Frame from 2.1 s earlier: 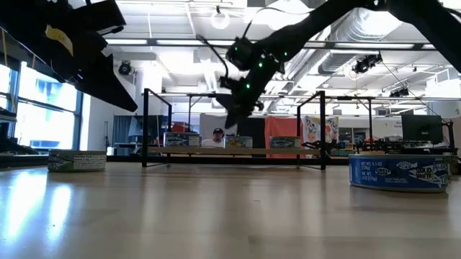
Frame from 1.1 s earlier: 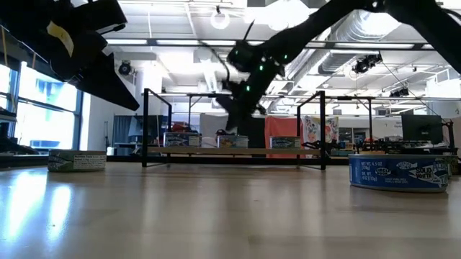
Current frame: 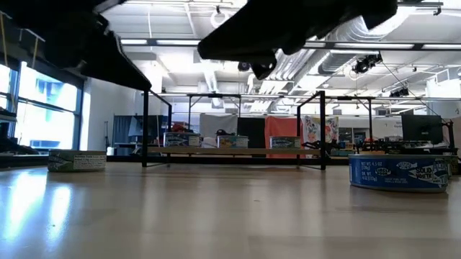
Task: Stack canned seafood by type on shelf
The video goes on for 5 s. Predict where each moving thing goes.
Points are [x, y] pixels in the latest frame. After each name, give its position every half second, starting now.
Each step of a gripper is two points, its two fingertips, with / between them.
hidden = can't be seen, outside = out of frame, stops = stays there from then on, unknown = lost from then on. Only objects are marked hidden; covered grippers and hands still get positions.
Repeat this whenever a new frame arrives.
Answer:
green seafood can: [77, 161] [77, 161] [77, 161] [77, 161] [80, 161] [97, 161] [114, 161] [142, 151] [156, 145] [157, 144] [189, 143]
green seafood can: [420, 166] [420, 166] [420, 166] hidden [375, 167] stops
robot's left gripper: [150, 84]/[150, 88] [169, 92]/[169, 93] [174, 86]/[173, 85] [182, 81]/[183, 80] [154, 101]/[152, 103] [86, 149]/[87, 155] [102, 158]/[102, 158] [161, 112]/[161, 112] [163, 111]/[163, 111] [164, 109]/[164, 109] [170, 87]/[170, 87]
robot's right gripper: [202, 49]/[202, 51] [355, 111]/[345, 106] [430, 141]/[418, 135] [412, 165]/[406, 160] [316, 110]/[318, 115] [281, 87]/[282, 95] [278, 92]/[281, 100] [272, 93]/[269, 100] [228, 122]/[224, 109] [168, 143]/[168, 127] [195, 142]/[200, 139]

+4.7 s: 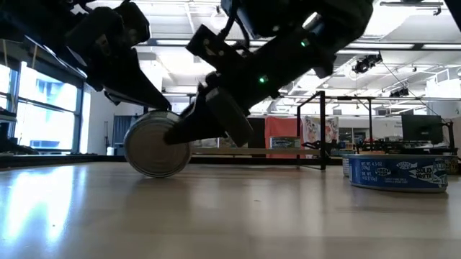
green seafood can: [158, 144] [206, 133] [231, 89] [223, 78] [222, 104] [227, 129] [233, 139] [265, 118] [288, 117] [286, 135] [289, 142]
robot's left gripper: [168, 107]/[168, 106] [171, 81]/[171, 80] [207, 100]/[206, 98] [220, 84]/[211, 76] [214, 96]/[211, 95] [224, 122]/[222, 125] [225, 130]/[223, 135] [187, 162]/[180, 174] [205, 149]/[200, 159] [204, 150]/[201, 159] [192, 128]/[190, 138]
robot's right gripper: [170, 140]/[173, 134] [225, 121]/[229, 122] [241, 79]/[244, 84] [239, 71]/[238, 76] [245, 76]/[250, 80] [239, 81]/[237, 77] [238, 122]/[235, 115] [279, 107]/[277, 103] [278, 111]/[279, 104] [285, 139]/[286, 128] [281, 123]/[287, 112]

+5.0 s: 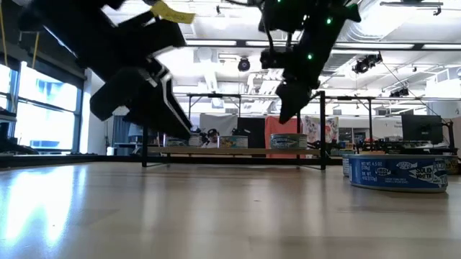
teal and yellow tuna can: hidden hidden hidden hidden hidden hidden hidden [138, 173] [141, 173] [147, 173] [163, 166]
robot's left gripper: [192, 128]/[190, 138] [149, 87]/[152, 93] [127, 76]/[131, 77] [131, 60]/[131, 53] [42, 16]/outside outside outside [190, 110]/[190, 110] [98, 70]/[87, 68] [125, 158]/[92, 169] [136, 158]/[135, 158]
robot's right gripper: [281, 123]/[287, 112] [283, 136]/[284, 134] [285, 131]/[286, 131] [235, 102]/[235, 102] [243, 15]/[243, 17] [242, 54]/[242, 55] [244, 63]/[244, 64] [255, 31]/[255, 34] [267, 40]/[268, 42] [269, 66]/[269, 67] [260, 64]/[257, 71]

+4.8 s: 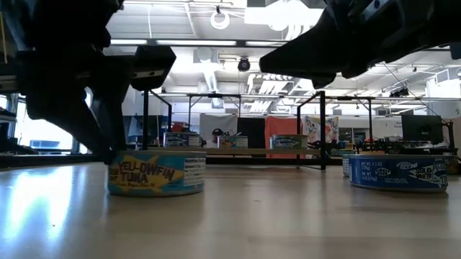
teal and yellow tuna can: [156, 173] [173, 156] [189, 138] [194, 135] [215, 111] [231, 114] [234, 134] [234, 139] stops
robot's left gripper: [122, 163]/[116, 165] [153, 146]/[153, 146] [176, 109]/[176, 109] [183, 104]/[183, 104] [158, 144]/[155, 144] [168, 123]/[165, 122] stops
robot's right gripper: [262, 64]/[261, 66] [260, 70]/[252, 75] [212, 119]/[209, 99] [194, 140]/[190, 117] [214, 112]/[213, 103] [228, 115]/[231, 107] [227, 135]/[229, 128] [222, 145]/[226, 134] [222, 140]/[227, 129] [219, 132]/[226, 122] [221, 111]/[225, 111]

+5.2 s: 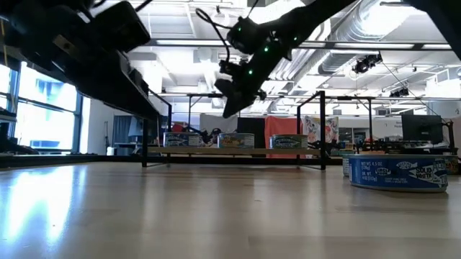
robot's left gripper: [159, 117]/[156, 116] [141, 101]/[138, 100] [142, 100]/[140, 99] [125, 103]/[123, 102] [126, 52]/[126, 51] [126, 57]/[126, 56] [126, 58]/[126, 57] [126, 58]/[127, 57] [126, 58]/[127, 57] [116, 54]/[115, 52] [116, 64]/[115, 63]
robot's right gripper: [224, 117]/[225, 117] [234, 135]/[234, 135] [246, 135]/[246, 135] [223, 133]/[223, 133] [224, 130]/[224, 130] [237, 138]/[237, 138] [231, 124]/[231, 124] [235, 138]/[235, 138] [231, 134]/[231, 134] [172, 94]/[172, 94] outside

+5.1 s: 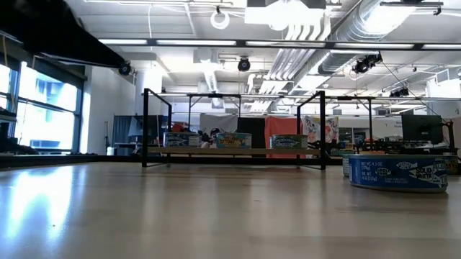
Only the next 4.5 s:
blue albacore tuna can: [398, 173] [398, 173] [398, 173] [398, 173] [398, 173] [398, 173] [275, 168] [202, 165] [203, 166] [210, 166]
robot's left gripper: [124, 64]/[123, 63] [154, 63]/[153, 62] [165, 66]/[164, 66] [168, 57]/[167, 57] [167, 56]/[165, 55] [168, 57]/[167, 56] [168, 57]/[167, 56] [165, 93]/[161, 94] [188, 149]/[181, 157] [202, 158]/[202, 158]
robot's right gripper: outside outside/[335, 5] [413, 133]/[403, 137] [320, 149]/[323, 155] [264, 102]/[271, 105] [388, 156]/[387, 156] [231, 164]/[231, 164] [209, 97]/[209, 98] [228, 103]/[233, 106] [232, 110]/[231, 107]

